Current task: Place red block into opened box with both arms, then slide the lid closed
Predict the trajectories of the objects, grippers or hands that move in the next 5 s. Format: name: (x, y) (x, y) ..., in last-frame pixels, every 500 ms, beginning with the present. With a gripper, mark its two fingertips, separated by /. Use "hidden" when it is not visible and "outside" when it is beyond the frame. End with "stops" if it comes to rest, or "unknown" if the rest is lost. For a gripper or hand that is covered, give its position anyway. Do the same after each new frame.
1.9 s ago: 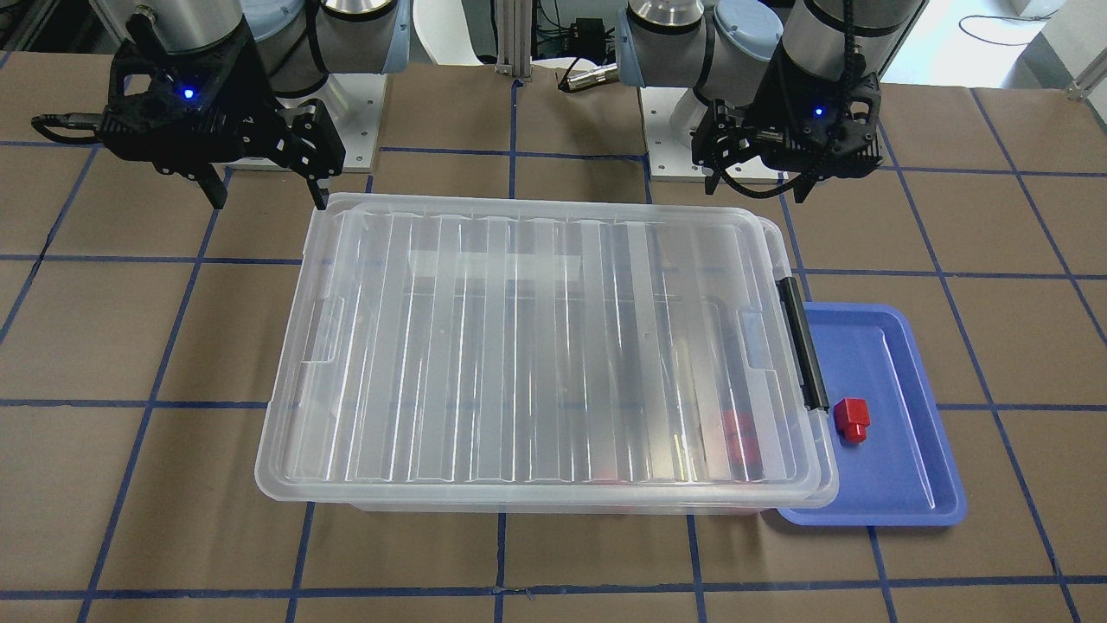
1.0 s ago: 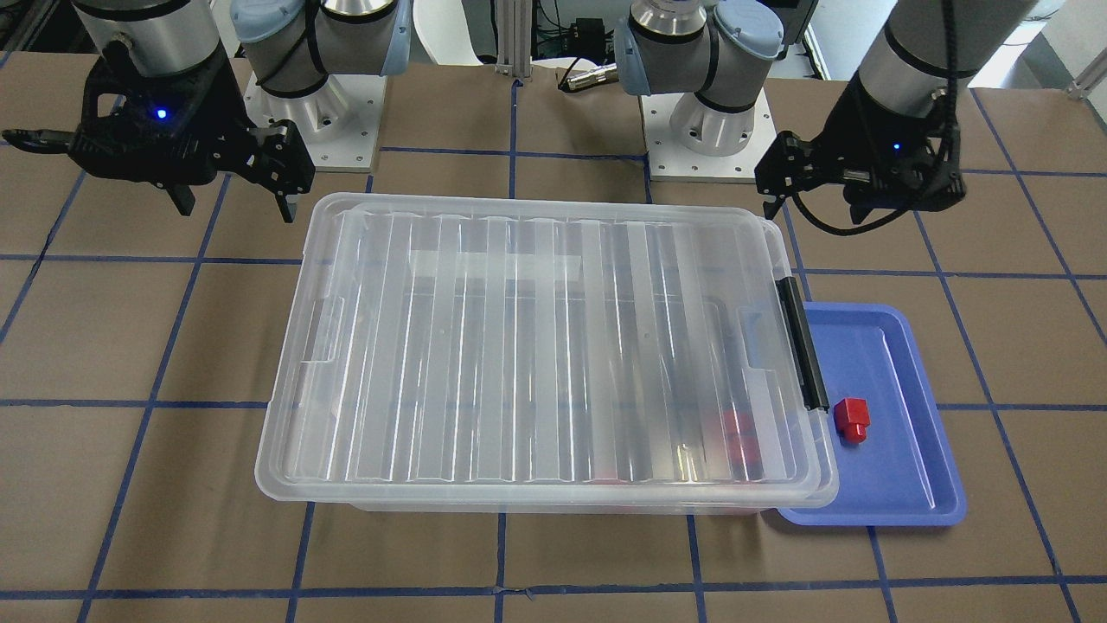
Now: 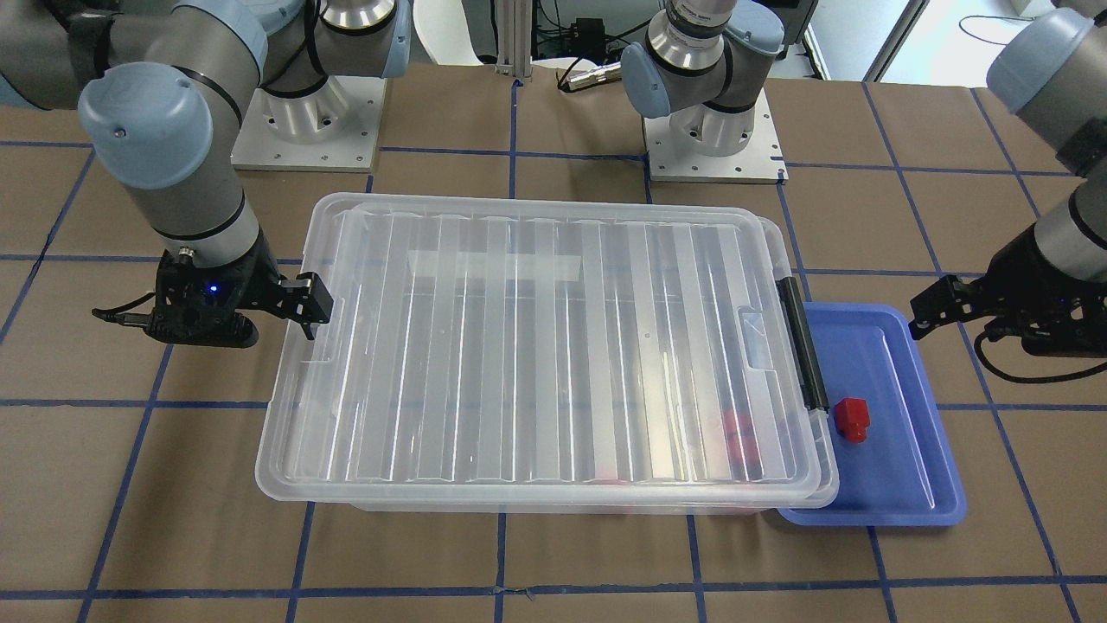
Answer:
red block: (851, 419) (851, 419) (851, 419) (851, 419) (873, 415) (907, 409) (941, 404) (885, 364) (789, 358) (736, 372) (707, 390)
clear plastic lid: (543, 348) (511, 347) (445, 344) (380, 342) (354, 340) (349, 340) stops
robot's left gripper: (981, 334)/(911, 332) (947, 389)/(884, 387) (908, 407)/(850, 402) (889, 412)/(834, 408) (869, 416)/(835, 413) (900, 430)/(877, 429) (944, 401)/(917, 399) (905, 356)/(874, 352) (783, 350)/(755, 346) (728, 362)/(703, 359) (706, 380)/(682, 377)
robot's right gripper: (311, 332)/(233, 327) (277, 341)/(198, 338) (201, 340)/(118, 341) (138, 332)/(52, 337) (112, 326)/(25, 333) (104, 321)/(14, 327) (60, 262)/outside (47, 193)/outside (156, 201)/(52, 206) (264, 223)/(168, 221) (268, 229)/(172, 226)

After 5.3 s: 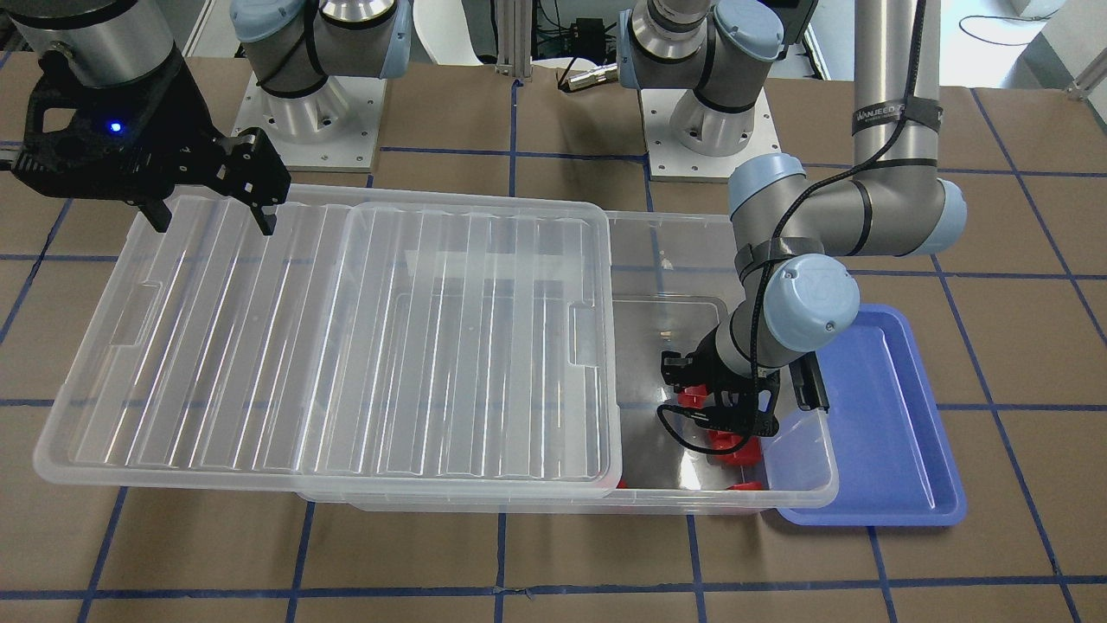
clear plastic lid: (343, 339) (343, 339) (343, 339) (343, 339) (343, 339) (343, 339) (343, 339) (343, 339) (343, 339) (346, 339) (380, 342)
robot's left gripper: (699, 389)/(676, 386) (692, 393)/(670, 390) (693, 397)/(665, 393) (720, 392)/(659, 383) (759, 348)/(688, 338) (796, 262)/(716, 252) (790, 213)/(710, 203) (777, 203)/(699, 190) (779, 201)/(701, 189) stops
robot's right gripper: (267, 228)/(170, 225) (264, 227)/(167, 223) (263, 227)/(166, 223) (263, 227)/(165, 223) (262, 227)/(165, 223) (251, 228)/(153, 225) (121, 219)/(16, 221) (12, 223)/outside (51, 273)/outside (89, 289)/(11, 298) (112, 292)/(39, 296)

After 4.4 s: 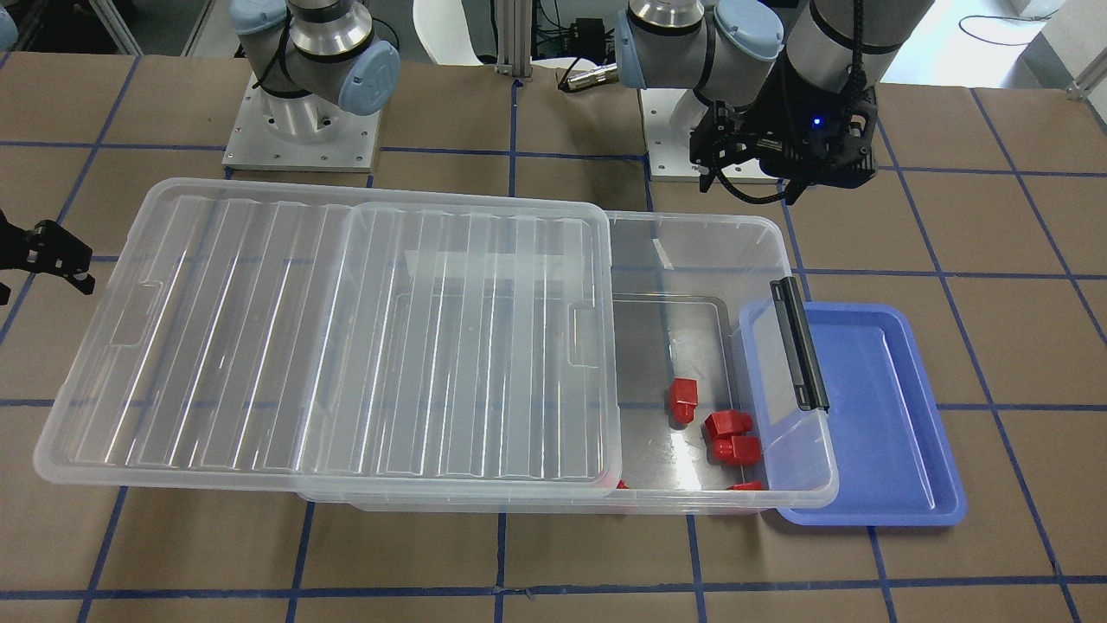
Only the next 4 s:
clear plastic lid: (343, 339) (376, 341) (409, 344) (443, 346) (502, 348) (532, 349) (552, 350) stops
robot's right gripper: (87, 289)/(9, 298) (110, 291)/(36, 296) (142, 301)/(71, 302) (192, 316)/(120, 314) (250, 323)/(177, 319) (289, 331)/(215, 327) (277, 338)/(199, 335) (247, 262)/(157, 258) (301, 218)/(209, 216)

